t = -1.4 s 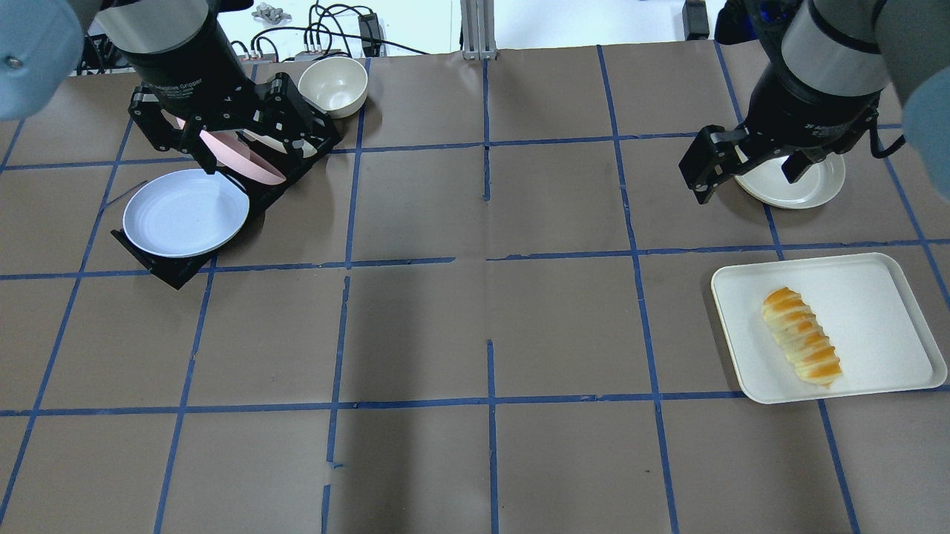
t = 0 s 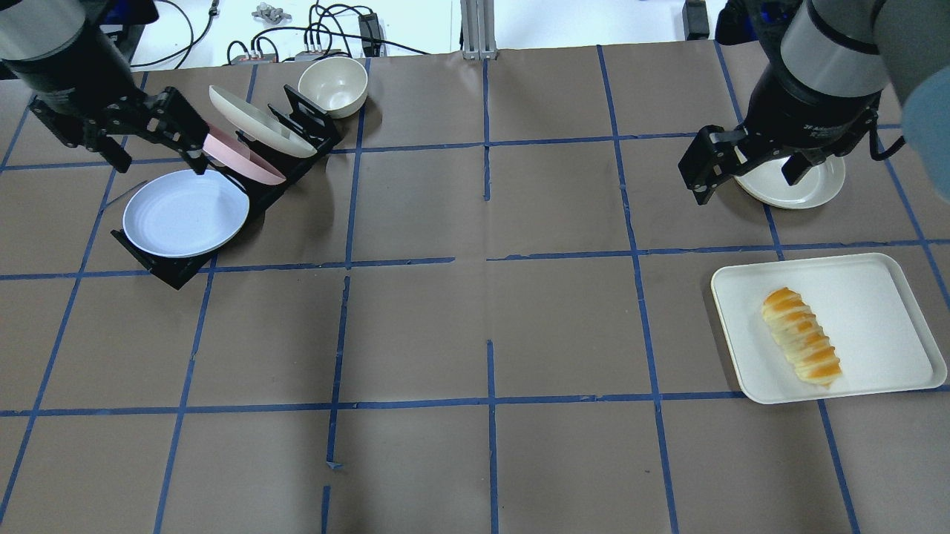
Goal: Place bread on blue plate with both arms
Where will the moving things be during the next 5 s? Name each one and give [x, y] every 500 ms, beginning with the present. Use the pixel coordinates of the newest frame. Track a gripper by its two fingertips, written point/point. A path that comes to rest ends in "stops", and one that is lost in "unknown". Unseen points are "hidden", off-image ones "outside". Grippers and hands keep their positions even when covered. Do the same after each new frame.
blue plate: [186, 212] [186, 212] [186, 212] [186, 212] [186, 212] [186, 212] [186, 212] [186, 216] [181, 213] [176, 218] [210, 217]
golden bread roll: [802, 335] [802, 335] [802, 335] [802, 335] [802, 335] [802, 335] [802, 335] [805, 332] [830, 313] [868, 255] [803, 230]
robot's left gripper: [133, 167]/[204, 168] [87, 174]/[141, 178] [78, 179]/[120, 188] [100, 179]/[136, 186] [111, 184]/[147, 190] [122, 189]/[156, 194] [132, 199]/[165, 202] [145, 204]/[159, 205] [138, 196]/[141, 196] [133, 203]/[136, 202] [157, 205]/[160, 205]
robot's right gripper: [701, 196]/[784, 180] [708, 212]/[786, 199] [792, 280]/[850, 267] [792, 311]/[841, 300] [783, 316]/[830, 306] [775, 329]/[821, 319] [776, 328]/[817, 320] [791, 325]/[799, 323] [823, 300]/[831, 297] [874, 243]/[882, 241] [783, 208]/[792, 206]

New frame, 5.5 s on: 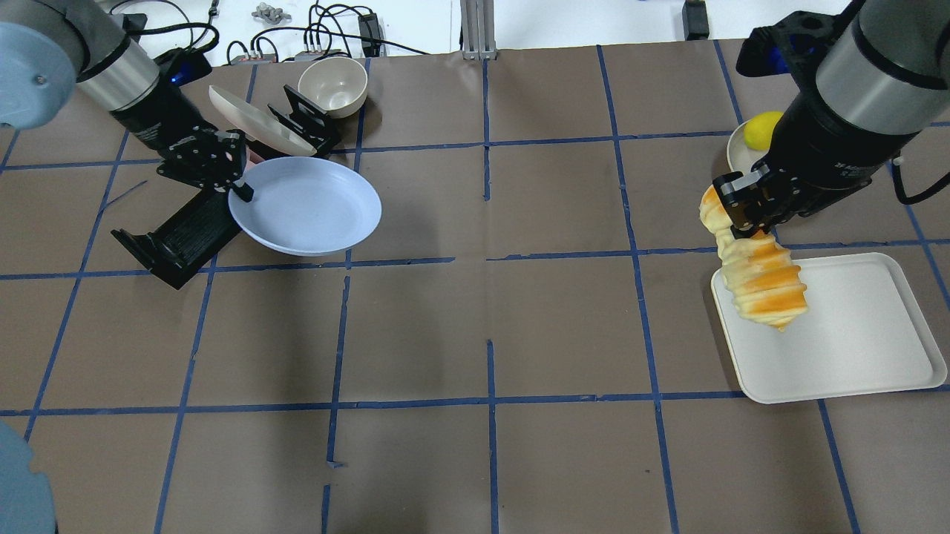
blue plate: [304, 206] [361, 181] [473, 186] [485, 215] [494, 232] [496, 245] stops
golden bread roll: [754, 260] [753, 262] [753, 263] [750, 261] [748, 261] [712, 254] [630, 251] [547, 256] [512, 256] stops
robot's left gripper: [249, 197]/[252, 196] [347, 175]/[351, 173] [415, 187]/[418, 185] [435, 221]/[438, 220] [440, 231]/[450, 228] [395, 212]/[435, 203] [307, 180]/[368, 175] [207, 165]/[284, 161] [183, 179]/[260, 174] stops
robot's right gripper: [738, 236]/[747, 235] [736, 240]/[744, 239] [735, 240]/[743, 239] [733, 240]/[741, 238] [730, 240]/[738, 239] [712, 234]/[720, 233] [611, 218]/[619, 217] [537, 230]/[543, 229] [501, 232]/[506, 231] [495, 230]/[500, 229] [490, 238]/[507, 234]

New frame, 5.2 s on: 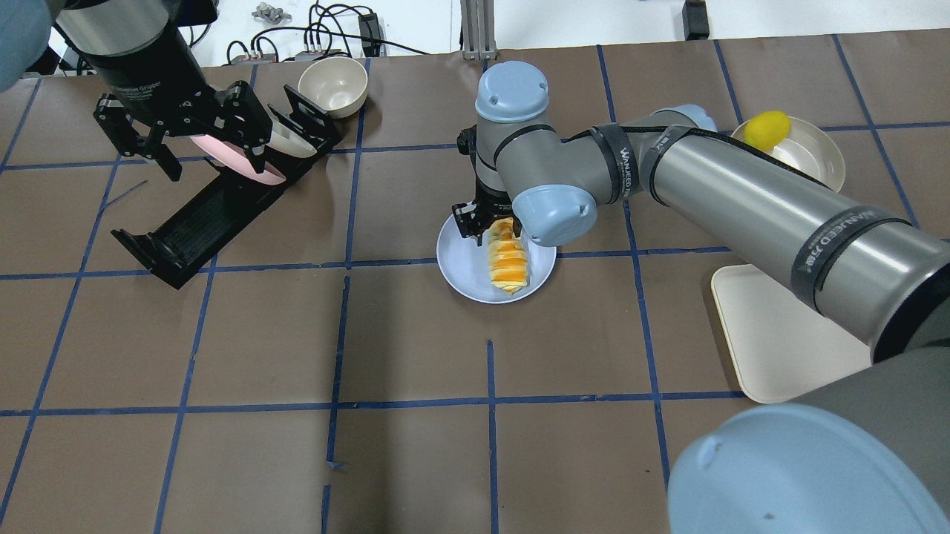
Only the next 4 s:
robot's left gripper: [183, 175]/[259, 168] [183, 171]/[258, 162] [186, 169]/[261, 159] [189, 174]/[264, 164] [201, 182]/[276, 174] [209, 194]/[285, 188] stops
robot's right gripper: [481, 239]/[515, 232] [473, 227]/[525, 215] [525, 163]/[583, 152] [638, 148]/[711, 139] [679, 196]/[764, 187] [682, 212]/[770, 203] stops

